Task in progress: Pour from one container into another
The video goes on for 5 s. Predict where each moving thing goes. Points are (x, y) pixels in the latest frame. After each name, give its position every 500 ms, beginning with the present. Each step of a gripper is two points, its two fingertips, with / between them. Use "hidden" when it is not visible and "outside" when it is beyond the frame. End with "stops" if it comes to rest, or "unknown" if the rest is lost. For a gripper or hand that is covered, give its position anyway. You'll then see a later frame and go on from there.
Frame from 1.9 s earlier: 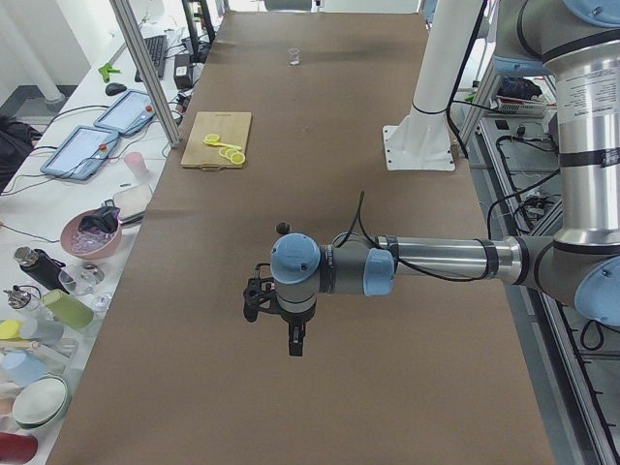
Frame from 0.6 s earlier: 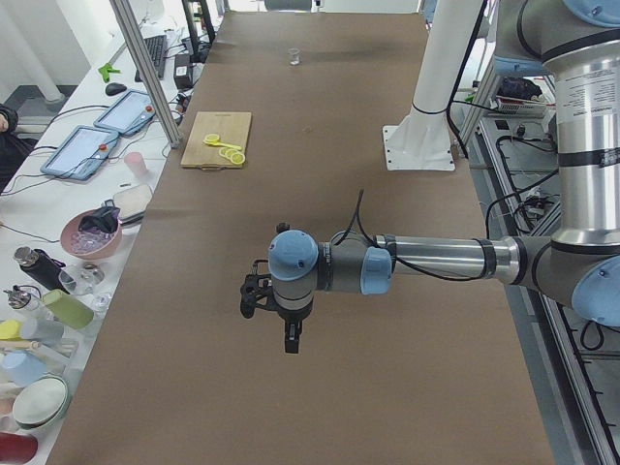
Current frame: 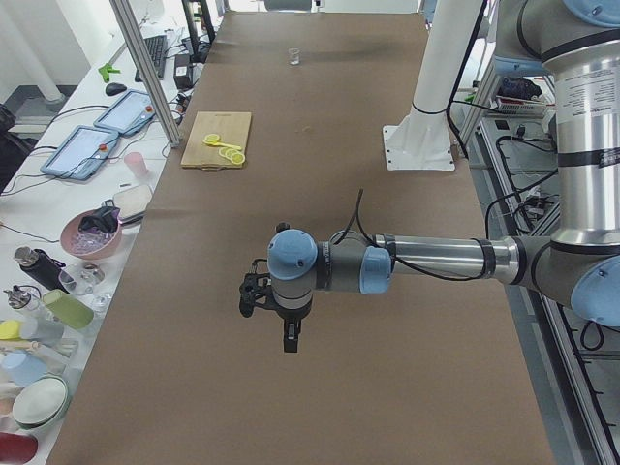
robot's left gripper: (292, 345)/(296, 309) (291, 342)/(295, 306) (283, 332)/(289, 296) (275, 326)/(282, 290) (263, 313)/(271, 278) (258, 297)/(266, 264) (259, 268)/(267, 237) (262, 247)/(270, 220) (261, 235)/(269, 210) (262, 224)/(272, 200) (264, 218)/(273, 196)
robot's right gripper: (318, 9)/(319, 2) (317, 9)/(318, 2) (316, 9)/(313, 2) (317, 10)/(312, 3) (316, 13)/(311, 5) (314, 16)/(308, 9) (312, 19)/(305, 12) (309, 22)/(301, 16) (311, 33)/(299, 27) (311, 39)/(298, 34) (305, 40)/(292, 36)

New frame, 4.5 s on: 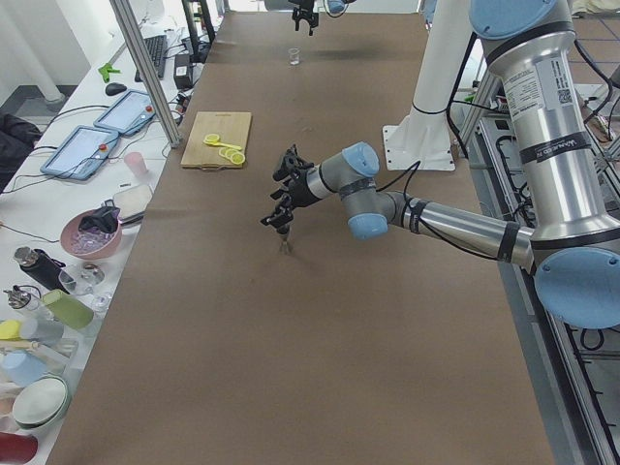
robot's left gripper: (263, 222)/(272, 199) (264, 218)/(274, 196) (268, 224)/(277, 202) (275, 226)/(283, 205) (279, 233)/(286, 212) (280, 238)/(286, 216) (284, 243)/(290, 220) (287, 247)/(293, 224) (288, 248)/(293, 226) (285, 246)/(290, 225) (282, 245)/(287, 224)
robot's right gripper: (310, 39)/(298, 35) (305, 40)/(291, 36) (301, 39)/(288, 35) (301, 43)/(288, 38) (297, 43)/(284, 38) (298, 43)/(285, 39) (300, 47)/(287, 44) stops

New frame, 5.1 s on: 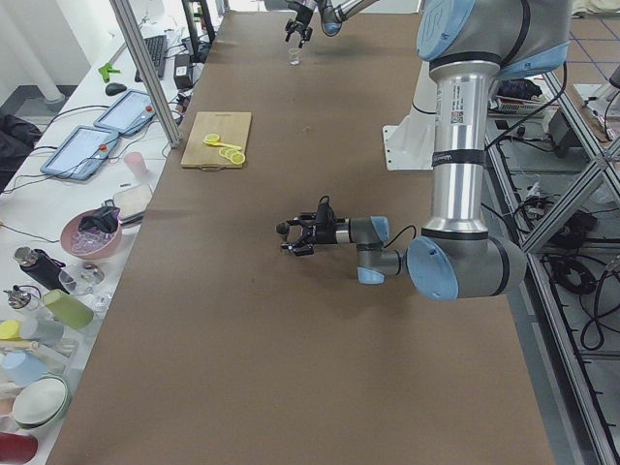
steel jigger: (284, 239) (284, 239) (284, 239) (284, 239) (284, 239) (284, 239) (284, 240) (283, 241) (283, 236) (284, 229) (284, 222)
robot's left gripper: (282, 246)/(286, 224) (278, 246)/(282, 225) (277, 248)/(282, 226) (278, 247)/(282, 226) (277, 245)/(280, 229) (277, 247)/(279, 233) (276, 247)/(279, 235) (276, 245)/(277, 237) (277, 237)/(278, 232) (278, 232)/(279, 227) (280, 227)/(281, 222)
robot's right gripper: (299, 51)/(287, 46) (300, 56)/(288, 50) (302, 60)/(289, 55) (303, 62)/(290, 57) (302, 62)/(289, 56) (300, 62)/(288, 56) (298, 63)/(287, 57) (296, 63)/(289, 59) (296, 62)/(289, 59) (296, 62)/(288, 59) (289, 60)/(281, 58)

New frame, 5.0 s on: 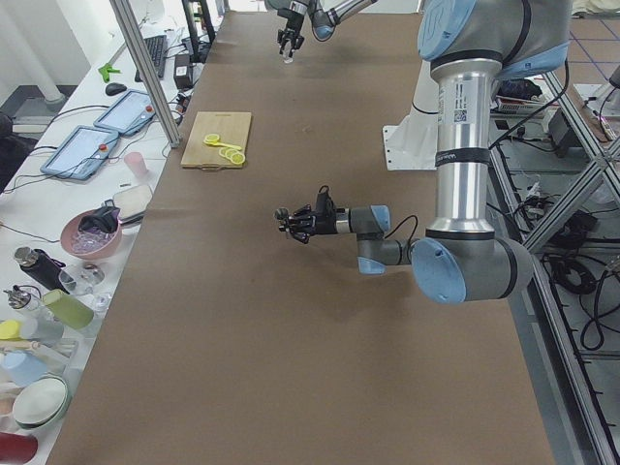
steel jigger: (284, 223) (288, 208) (292, 194) (293, 178) (294, 162) (288, 152) (282, 142) hidden hidden hidden hidden
small clear glass cup: (288, 54) (285, 51) (282, 49) (279, 53) (277, 58) (281, 63) (285, 68) (286, 70) (287, 71) (290, 72) (294, 73)
robot's left gripper: (280, 228)/(281, 223) (284, 216)/(286, 211) (289, 200)/(291, 196) (292, 185)/(295, 182) (289, 166)/(293, 163) (284, 156)/(289, 154) (278, 144)/(283, 143) (277, 135)/(282, 135) (280, 127)/(285, 127) (286, 117)/(291, 118) (288, 114)/(293, 114)
robot's right gripper: (289, 61)/(281, 58) (285, 56)/(277, 54) (283, 54)/(275, 52) (279, 59)/(271, 55) (278, 65)/(269, 62) (282, 72)/(273, 69) (288, 76)/(278, 73) (289, 77)/(278, 74) (291, 78)/(279, 76) (293, 81)/(282, 78) (300, 83)/(289, 81)

